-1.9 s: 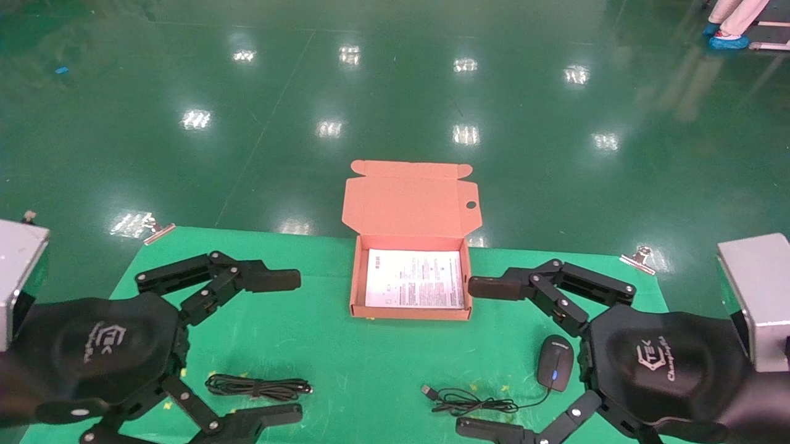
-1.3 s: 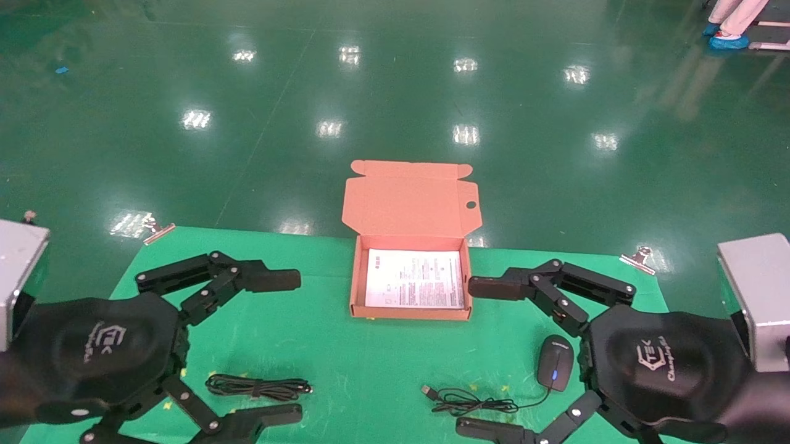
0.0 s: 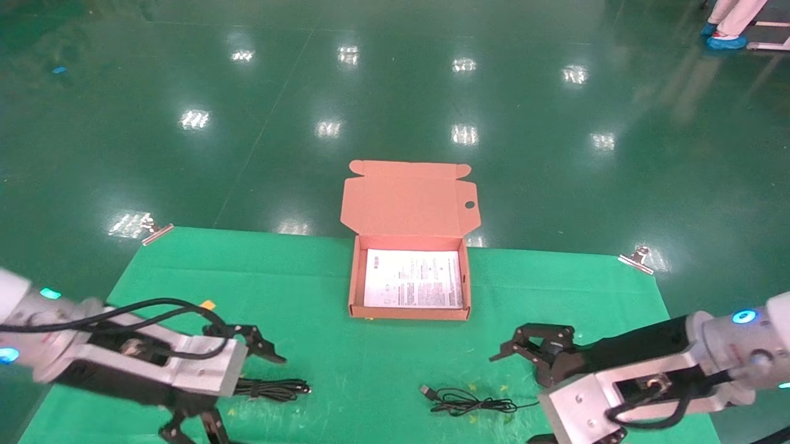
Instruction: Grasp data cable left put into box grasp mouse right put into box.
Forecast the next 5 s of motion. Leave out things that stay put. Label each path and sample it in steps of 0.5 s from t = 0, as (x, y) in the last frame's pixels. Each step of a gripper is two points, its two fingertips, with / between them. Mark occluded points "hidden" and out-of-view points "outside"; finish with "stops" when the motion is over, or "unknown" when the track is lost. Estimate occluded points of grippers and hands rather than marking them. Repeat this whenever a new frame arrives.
coiled black data cable: (258, 387) (258, 387) (258, 387) (258, 387) (258, 387) (258, 388) (258, 380) (254, 329) (249, 278) (260, 204) (281, 136)
black wired mouse: (554, 363) (554, 363) (554, 363) (554, 363) (554, 363) (554, 363) (549, 352) (526, 301) (502, 249) (451, 194) (400, 172)
robot's left gripper: outside/(290, 378) (233, 426)/(257, 370) (241, 417)/(255, 366) (237, 421)/(246, 372) (232, 421)/(240, 374) (237, 415)/(243, 382) (240, 406)/(242, 393) (230, 386)/(231, 381) (217, 297)/(218, 292) (251, 197)/(251, 192) (260, 142)/(260, 137)
robot's right gripper: (519, 442)/(492, 371) (550, 429)/(519, 375) (529, 423)/(508, 372) (505, 423)/(488, 374) (499, 422)/(483, 377) (495, 415)/(484, 384) (490, 406)/(486, 394) (500, 376)/(499, 372) (515, 233)/(515, 230) (432, 116)/(433, 112) (392, 81)/(392, 77)

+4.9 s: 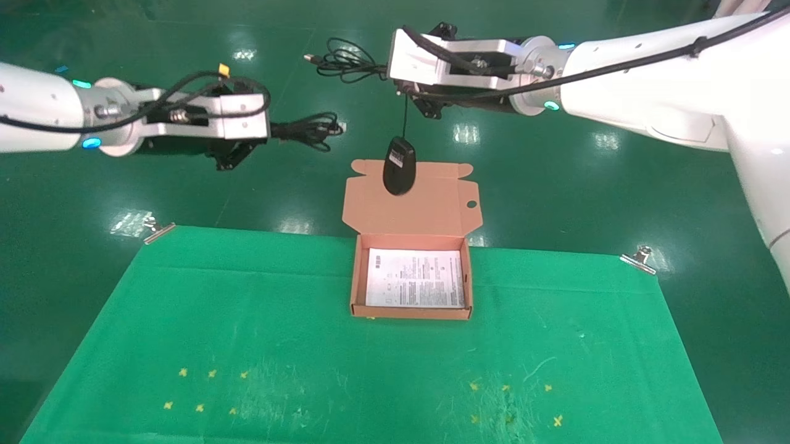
coiled black data cable: (285, 130) (265, 163) (225, 200) (196, 212) (191, 213) (191, 213) (268, 223) (368, 236) (381, 255) (395, 275) (394, 282)
black wired mouse: (399, 165) (403, 199) (392, 222) (380, 256) (382, 271) (388, 280) stops
robot's left gripper: (261, 145)/(261, 140) (243, 169)/(242, 165) (188, 215)/(188, 211) (161, 225)/(161, 220) (161, 225)/(161, 221) (161, 225)/(161, 221) (204, 230)/(204, 226) (319, 235)/(319, 232) (381, 267)/(382, 264) (386, 274)/(387, 266) (373, 237)/(376, 214)
robot's right gripper: (394, 81)/(395, 77) (389, 113)/(389, 110) (374, 175)/(374, 172) (367, 213)/(367, 210) (400, 247)/(401, 245) (411, 262)/(412, 259) (423, 253)/(425, 247) (481, 235)/(490, 213) (526, 256)/(544, 213) (528, 261)/(546, 214) (520, 202)/(542, 152)

